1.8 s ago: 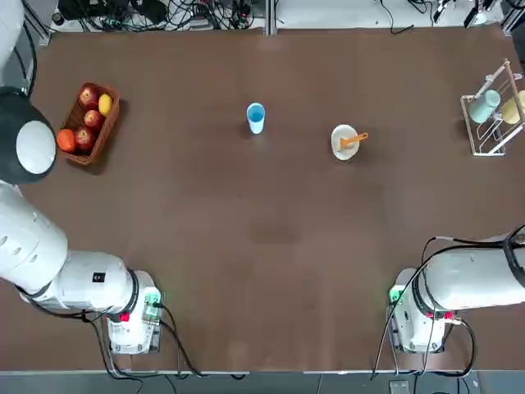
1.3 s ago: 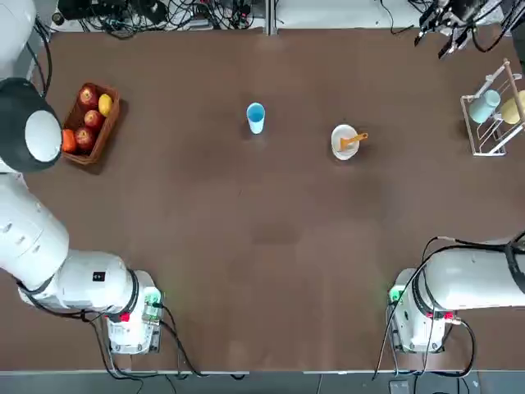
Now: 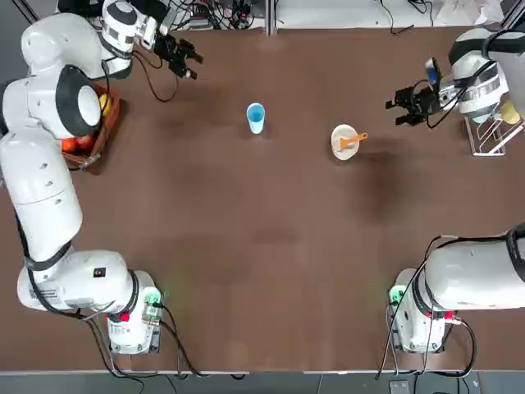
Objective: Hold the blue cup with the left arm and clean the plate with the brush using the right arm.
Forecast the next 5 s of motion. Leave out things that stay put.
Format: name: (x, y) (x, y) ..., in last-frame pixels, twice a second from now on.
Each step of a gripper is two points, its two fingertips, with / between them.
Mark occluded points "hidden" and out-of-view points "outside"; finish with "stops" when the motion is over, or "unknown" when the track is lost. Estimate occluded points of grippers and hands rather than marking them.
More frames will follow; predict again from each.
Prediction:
left gripper: (203, 60)/(196, 77) (215, 72)/(209, 91) (227, 85)/(222, 106) (240, 97)/(235, 120) (245, 101)/(242, 125) (250, 106)/(248, 130) (250, 107)/(248, 131) (251, 107)/(249, 130) (256, 108)/(253, 130) (259, 108)/(258, 130) (261, 109)/(259, 129)
right gripper: (386, 105)/(396, 122) (378, 114)/(386, 129) (369, 122)/(376, 135) (360, 130)/(366, 142) (359, 131)/(364, 143) (358, 132)/(362, 144) (357, 132)/(360, 143) stops

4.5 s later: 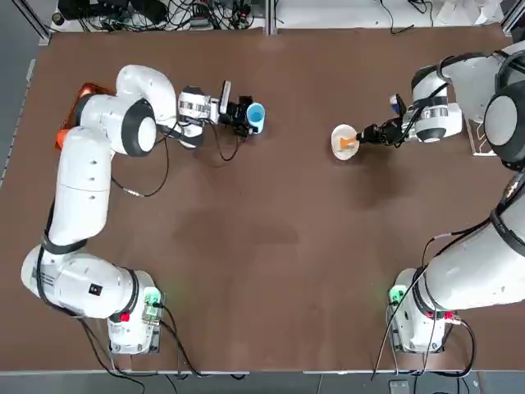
orange brush: (352, 140) (352, 140) (352, 140) (352, 140) (351, 139) (350, 136) (349, 134) (349, 132) (349, 130) (349, 129) (346, 123)
right gripper: (356, 135)/(358, 142) (356, 135)/(358, 141) (357, 135)/(358, 140) (357, 135)/(358, 139) (356, 134)/(357, 138) (354, 131)/(355, 135) (353, 129)/(354, 133) (353, 127)/(354, 131) (354, 126)/(354, 130) (354, 124)/(355, 128) (352, 117)/(354, 120)

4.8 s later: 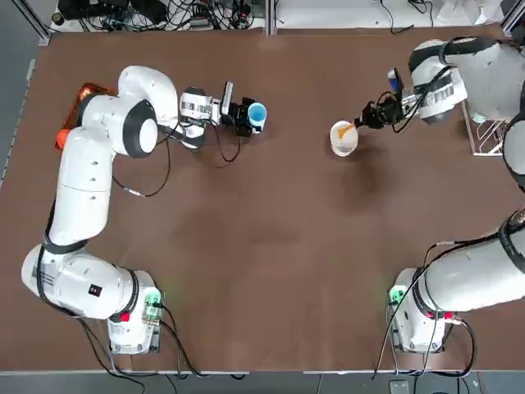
orange brush: (348, 127) (344, 118) (327, 108) (308, 99) (285, 104) (270, 105) (263, 105) (261, 104) (261, 103) hidden hidden
right gripper: (354, 121)/(355, 126) (349, 109)/(352, 113) (333, 98)/(336, 100) (314, 86)/(317, 88) (289, 92)/(292, 94) (272, 95)/(276, 97) (264, 95)/(267, 97) (262, 94)/(265, 96) (261, 95)/(264, 96) (258, 99)/(262, 100) (257, 101)/(261, 103)

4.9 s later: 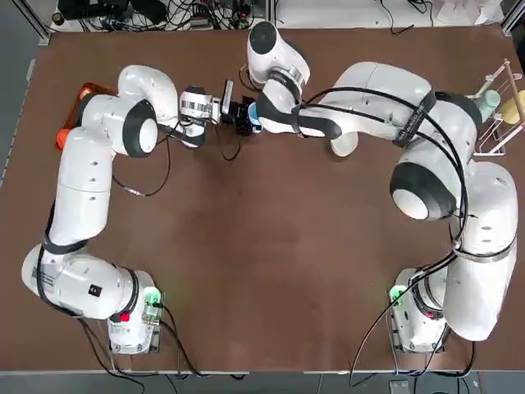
right gripper: (258, 100)/(261, 102) (257, 104)/(260, 106) (256, 108)/(259, 110) stops

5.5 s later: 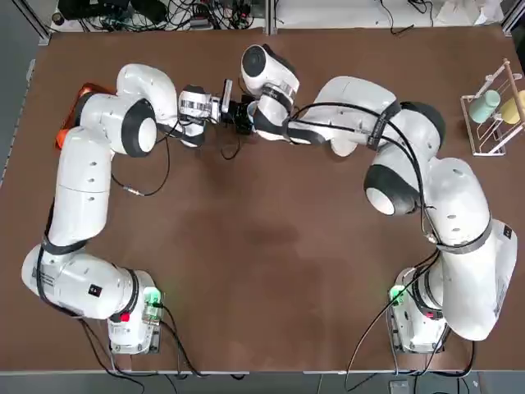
orange brush: hidden hidden hidden hidden hidden (279, 81) (303, 72) (322, 68) (334, 74) (341, 86) (349, 91)
left gripper: (261, 108)/(259, 126) (261, 108)/(259, 126) (261, 108)/(259, 126) (261, 105)/(259, 126) (261, 102)/(259, 125) (262, 99)/(259, 123) (262, 94)/(258, 118) (259, 81)/(256, 106) (241, 67)/(239, 90) (211, 62)/(208, 79) (195, 60)/(193, 72)
right gripper: (255, 108)/(258, 110) (254, 108)/(258, 110) (253, 107)/(256, 108) (256, 96)/(259, 98) (266, 82)/(270, 84) (282, 66)/(285, 67) (307, 53)/(310, 55) (326, 50)/(329, 52) (338, 56)/(342, 57) (346, 69)/(349, 70) (356, 75)/(359, 76)

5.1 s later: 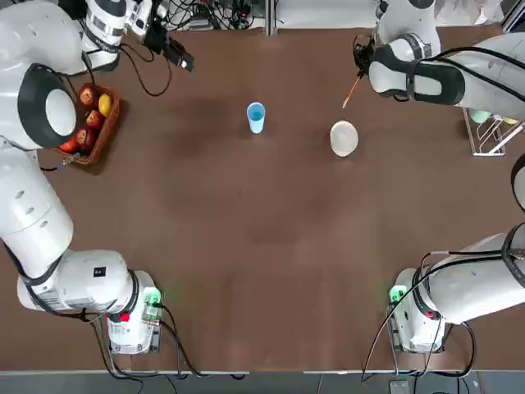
orange brush: (351, 92) (351, 100) (350, 108) (349, 116) (348, 120) (347, 124) (347, 128) stops
left gripper: (193, 59)/(191, 71) (177, 49)/(174, 60) (161, 38)/(157, 49) (144, 28)/(140, 39) (133, 19)/(129, 30) (129, 17)/(126, 28) stops
right gripper: (358, 76)/(362, 77) (358, 85)/(361, 87) (357, 94)/(360, 96) (357, 103)/(359, 106) (355, 109)/(357, 111) (354, 113)/(356, 116) (353, 116)/(356, 120) (350, 115)/(356, 122) (348, 114)/(357, 124) (346, 111)/(358, 124) (345, 107)/(360, 122)

